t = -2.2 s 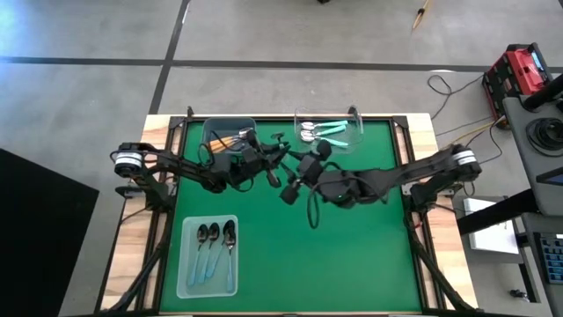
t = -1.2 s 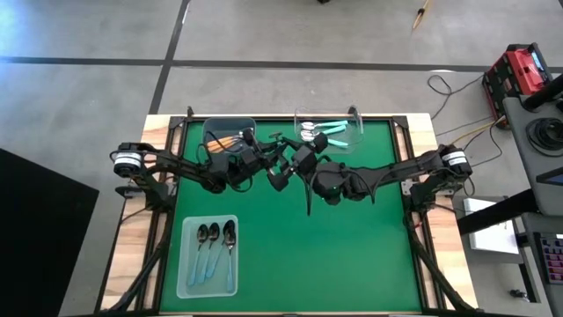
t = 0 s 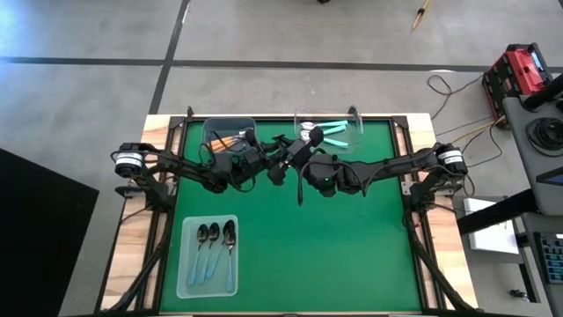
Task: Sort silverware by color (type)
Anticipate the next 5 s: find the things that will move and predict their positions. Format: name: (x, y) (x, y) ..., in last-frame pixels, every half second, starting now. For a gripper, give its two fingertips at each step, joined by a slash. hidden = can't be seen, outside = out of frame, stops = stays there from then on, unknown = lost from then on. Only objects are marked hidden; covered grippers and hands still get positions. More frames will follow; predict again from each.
teal-handled spoon: (282, 143) (285, 142) (302, 123) (314, 124) (327, 124) (324, 128) (325, 130) stops
robot's left gripper: (288, 141)/(289, 143) (285, 136)/(291, 146) (268, 127)/(276, 140) (230, 123)/(238, 134) (218, 120)/(226, 131) (217, 119)/(226, 130) (216, 118)/(225, 129) (238, 136)/(243, 147) (251, 163)/(255, 173) stops
robot's right gripper: (276, 135)/(277, 134) (280, 134)/(281, 134) (294, 122)/(294, 122) (300, 102)/(300, 101) (314, 111)/(314, 110) (316, 124)/(316, 124) (318, 126)/(318, 125) (318, 131)/(318, 130) stops

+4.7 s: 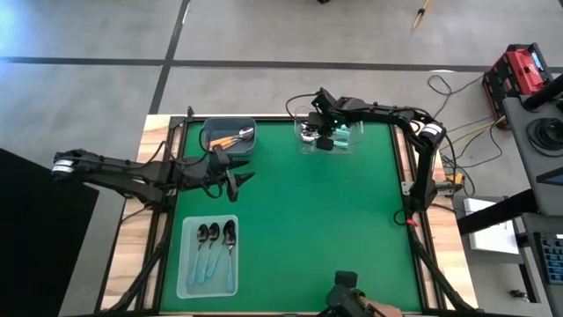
robot's left gripper: (250, 162)/(254, 172) (250, 162)/(254, 172) (250, 162)/(255, 172) (249, 157)/(254, 168) (242, 139)/(249, 150) (240, 119)/(247, 130) stops
robot's right gripper: (318, 131)/(318, 130) (322, 134)/(322, 134) (320, 133)/(320, 131) (316, 128)/(318, 125) (310, 116)/(313, 115) (315, 116)/(315, 116) (313, 126)/(314, 126) (312, 130)/(312, 130) (313, 133)/(313, 133) (317, 135)/(317, 135) (318, 136)/(318, 136)

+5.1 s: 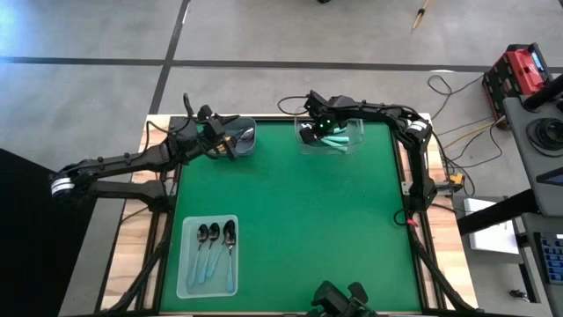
robot's left gripper: (240, 116)/(247, 127) (240, 116)/(247, 127) (240, 116)/(247, 127) (240, 116)/(247, 127) (240, 116)/(247, 127) (241, 118)/(248, 129) (250, 152)/(253, 165) (223, 163)/(224, 177) (215, 165)/(216, 178) (212, 165)/(214, 179) (213, 171)/(213, 180)
robot's right gripper: (317, 136)/(317, 136) (318, 141)/(318, 141) (325, 136)/(325, 136) (322, 136)/(322, 136) (321, 131)/(321, 131) (319, 128)/(319, 128) (306, 138)/(306, 138) (319, 158)/(319, 157) (328, 162)/(328, 162) (329, 166)/(329, 166) (334, 171)/(334, 170)

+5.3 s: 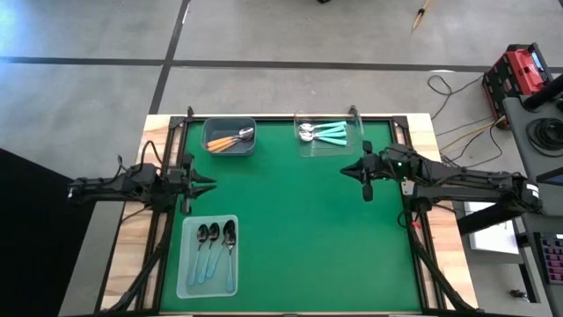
robot's left gripper: (216, 182)/(216, 185) (217, 188)/(217, 188) (221, 193)/(221, 193) (221, 193)/(221, 193) (223, 183)/(223, 183) (222, 178)/(222, 178) stops
robot's right gripper: (339, 172)/(339, 171) (348, 173)/(348, 173) (353, 174)/(353, 174) (356, 174)/(356, 174) (354, 173)/(354, 173) (354, 167)/(354, 167) (353, 169)/(353, 169) (353, 169)/(353, 169) (352, 169)/(353, 169) (354, 172)/(354, 171) (353, 187)/(353, 187)

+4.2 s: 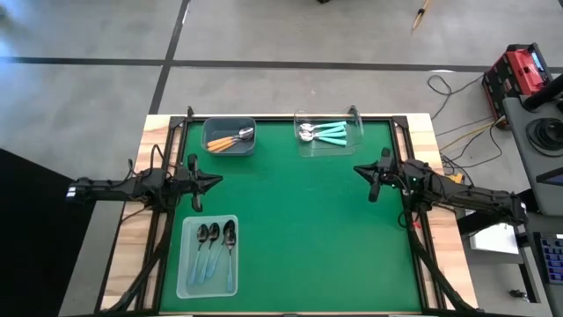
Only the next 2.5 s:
robot's right gripper: (352, 171)/(352, 171) (353, 176)/(353, 176) (353, 187)/(353, 187) stops

